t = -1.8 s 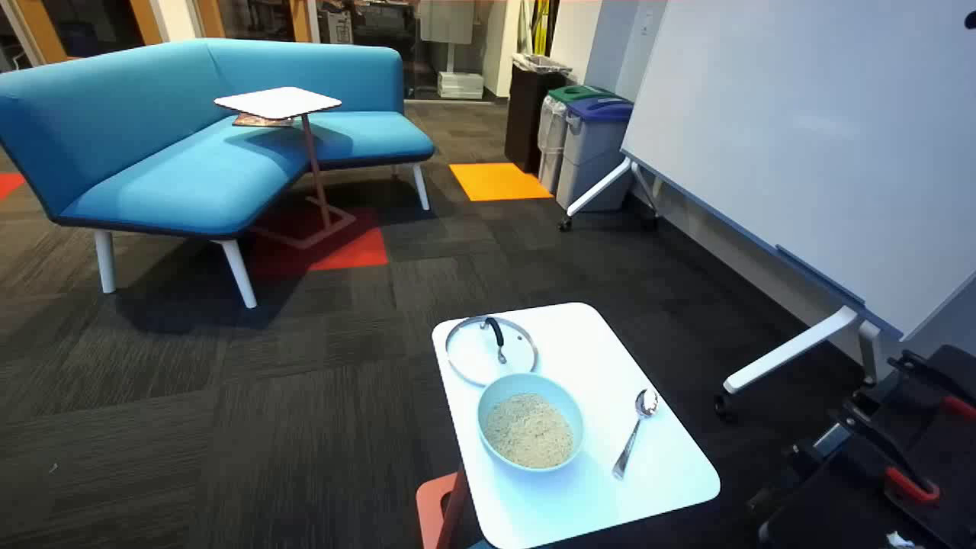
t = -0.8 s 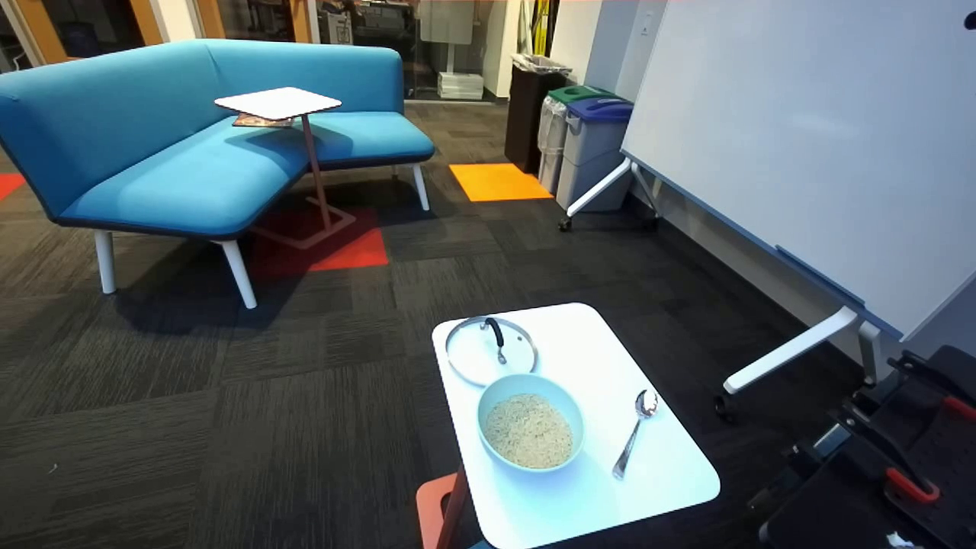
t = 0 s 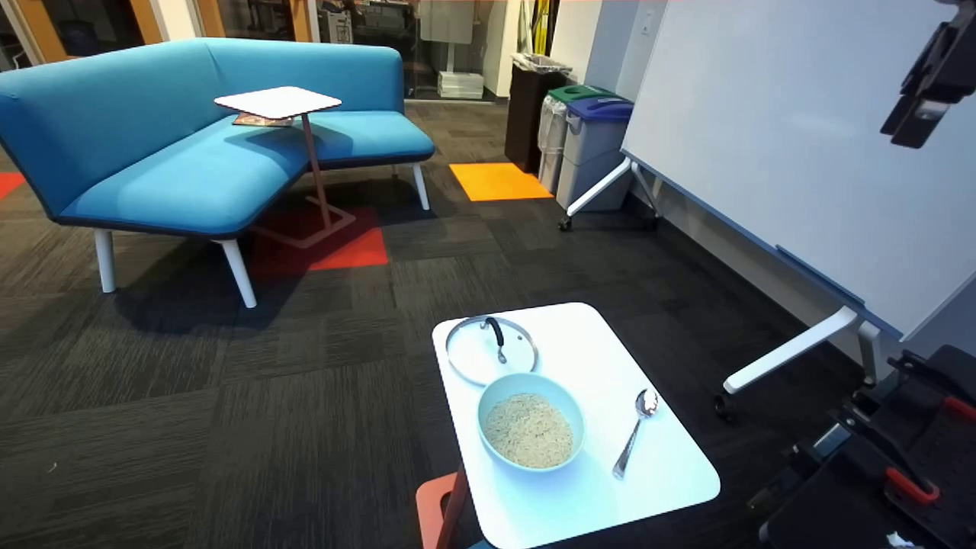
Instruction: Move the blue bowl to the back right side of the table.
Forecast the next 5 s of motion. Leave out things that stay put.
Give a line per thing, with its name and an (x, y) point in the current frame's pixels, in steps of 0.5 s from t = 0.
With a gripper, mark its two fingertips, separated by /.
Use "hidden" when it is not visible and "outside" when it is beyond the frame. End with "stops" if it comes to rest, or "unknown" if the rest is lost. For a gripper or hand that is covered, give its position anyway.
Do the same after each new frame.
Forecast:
gripper: (886, 134)/(899, 145) (857, 141)/(858, 156) (815, 160)/(802, 162) (728, 209)/(694, 211) (684, 262)/(644, 268) (632, 295)/(591, 304) (596, 327)/(554, 340) (596, 339)/(555, 354) (592, 365)/(552, 385) (586, 361)/(548, 383) (575, 371)/(550, 386)

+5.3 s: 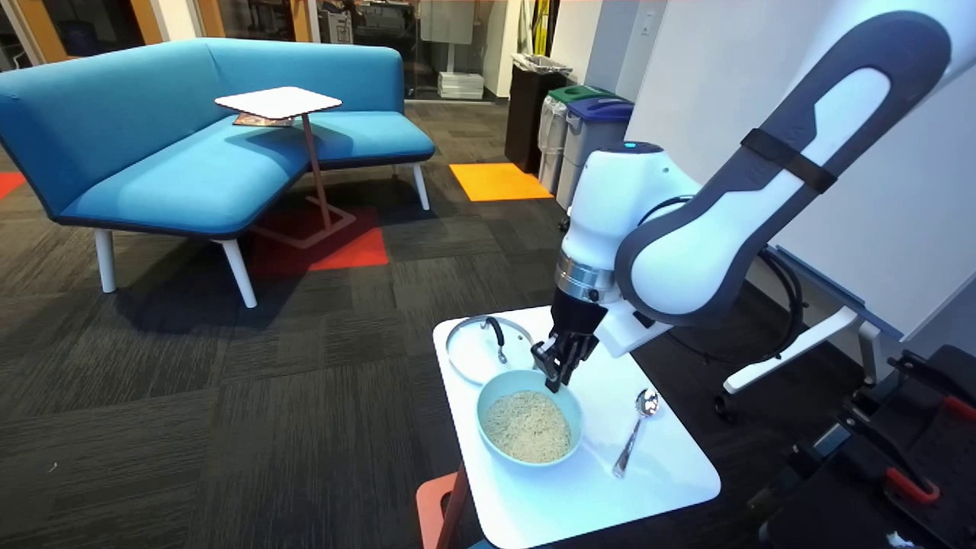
light blue bowl of oats: (529, 419) (516, 411) (530, 404) (546, 397) (561, 387) (571, 369) (577, 350) (582, 331) (583, 319) stops
gripper: (561, 381)/(551, 387) (551, 383)/(548, 385) (556, 384)/(553, 386) (577, 375)/(575, 376) (601, 364)/(599, 365) (610, 353)/(608, 354) (616, 343)/(613, 343) (623, 329)/(621, 329) (625, 317)/(622, 316) (620, 319)/(618, 319) (615, 319)/(609, 318)

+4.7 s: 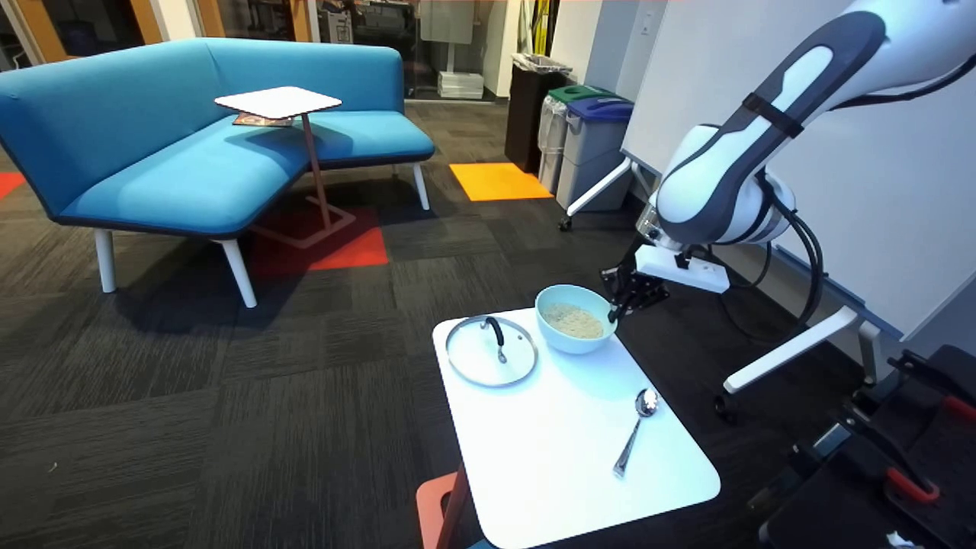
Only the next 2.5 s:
gripper: (616, 320)/(614, 320) (619, 322)/(602, 318) (644, 319)/(601, 314) (670, 295)/(625, 297) (697, 276)/(656, 283) (719, 273)/(681, 284)

